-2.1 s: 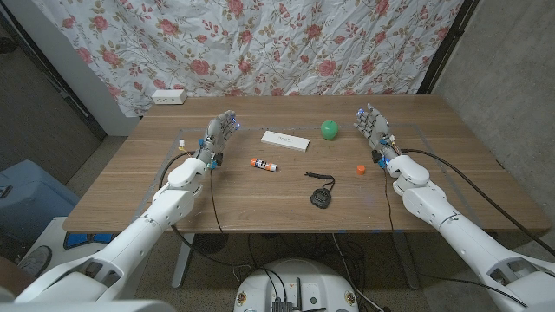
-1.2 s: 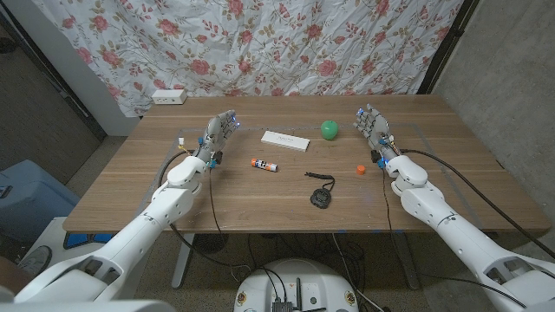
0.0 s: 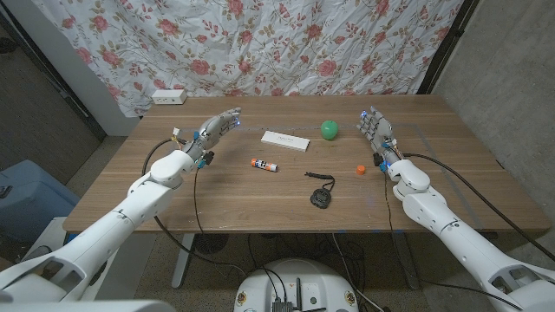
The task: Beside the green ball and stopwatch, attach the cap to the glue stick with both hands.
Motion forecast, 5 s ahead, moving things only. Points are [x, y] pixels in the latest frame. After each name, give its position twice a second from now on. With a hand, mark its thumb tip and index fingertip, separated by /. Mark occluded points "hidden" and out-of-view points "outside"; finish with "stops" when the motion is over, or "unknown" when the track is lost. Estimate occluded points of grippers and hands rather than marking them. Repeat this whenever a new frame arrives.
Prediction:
left robot hand: [238, 114]/[240, 109] [242, 122]/[243, 114] [246, 129]/[246, 118] [249, 137]/[248, 122] [251, 144]/[250, 126] [252, 149]/[254, 130] [253, 154]/[258, 134] [255, 160]/[261, 140] [257, 166]/[263, 148] [260, 169]/[265, 153] [262, 172]/[266, 157]

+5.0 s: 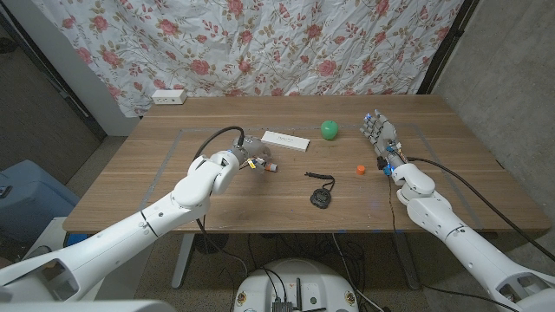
orange and white glue stick: [265, 166] [265, 166] [265, 166] [264, 166] [264, 167] [263, 167] [263, 168] [262, 167] [262, 161] [262, 155] [262, 151]
left robot hand: [262, 172]/[266, 157] [263, 173]/[266, 160] [262, 174]/[265, 161] [261, 174]/[264, 162] [260, 173]/[264, 162] [258, 173]/[263, 162] [258, 174]/[263, 163] [258, 173]/[262, 163] [258, 167]/[262, 157] [258, 160]/[262, 152] [258, 155]/[262, 147]

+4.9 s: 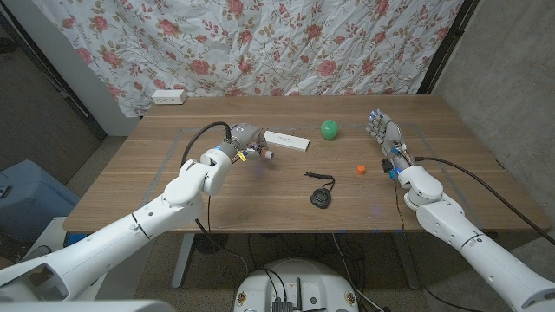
orange and white glue stick: [262, 152] [263, 146] stops
left robot hand: [258, 156]/[262, 148] [259, 151]/[264, 143] [262, 145]/[265, 138] [264, 143]/[266, 137] [264, 143]/[266, 136] [263, 143]/[266, 136] [263, 143]/[265, 136] [262, 144]/[265, 137] stops
right robot hand: [370, 116]/[376, 110] [371, 119]/[374, 112] [370, 120]/[374, 113] [367, 125]/[376, 114] [364, 135]/[373, 120] [364, 143]/[369, 124] [364, 148]/[366, 128] [364, 153]/[364, 133] [361, 161]/[361, 139] [360, 166]/[361, 145] [361, 172]/[358, 151]

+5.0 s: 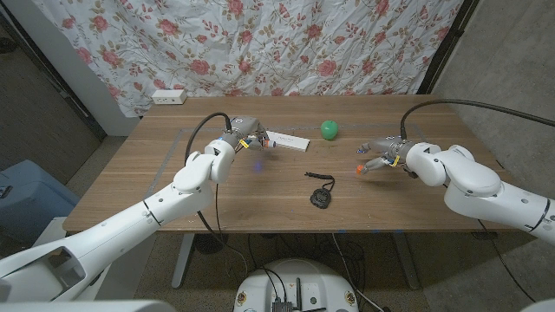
right robot hand: [361, 172]/[358, 151] [362, 175]/[357, 155] [362, 176]/[357, 158] [362, 177]/[357, 161] [362, 177]/[357, 162] [362, 175]/[357, 163] [363, 173]/[358, 163] [363, 172]/[358, 163] [363, 171]/[358, 162] [363, 170]/[358, 162] [363, 163]/[358, 155]

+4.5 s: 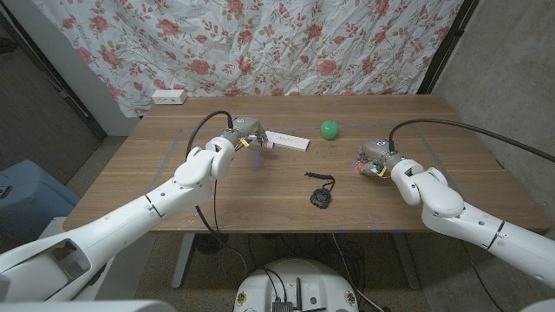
orange and white glue stick: [261, 143] [262, 142] [263, 141] [265, 140] [267, 140] [271, 140] [274, 141] [276, 141] [279, 140] [281, 138] [283, 138]
orange cap: [361, 167] [360, 161] [359, 154] [358, 147] [355, 141] [351, 137] [347, 133] [340, 129] [333, 127] [325, 125] [320, 124]
left robot hand: [259, 147]/[263, 140] [260, 146]/[264, 138] [262, 144]/[264, 137] [263, 143]/[265, 135] [265, 141]/[269, 134] [267, 141]/[271, 134] [269, 141]/[275, 135] [272, 142]/[277, 135] [275, 142]/[279, 134] [278, 141]/[281, 132] [280, 140]/[283, 132]
right robot hand: [363, 170]/[358, 162] [363, 163]/[358, 155] [362, 157]/[357, 149] [362, 151]/[356, 142] [357, 144]/[354, 136] [353, 140]/[351, 131] [348, 136]/[347, 128] [343, 133]/[341, 124] [336, 130]/[334, 121] [329, 128]/[327, 119] [323, 127]/[320, 118]

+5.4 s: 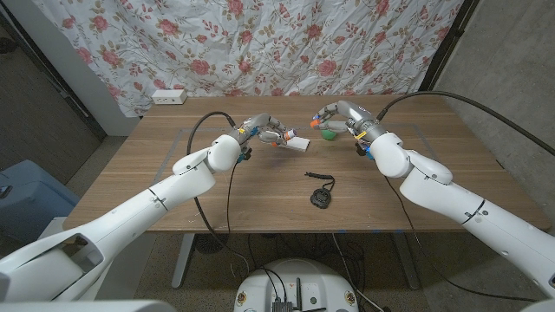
orange cap: [315, 123] [309, 123] [305, 124] [303, 125] stops
right robot hand: [318, 127]/[315, 118] [313, 127]/[310, 118] [309, 127]/[306, 118] [306, 129]/[304, 119] [303, 130]/[301, 120] stops

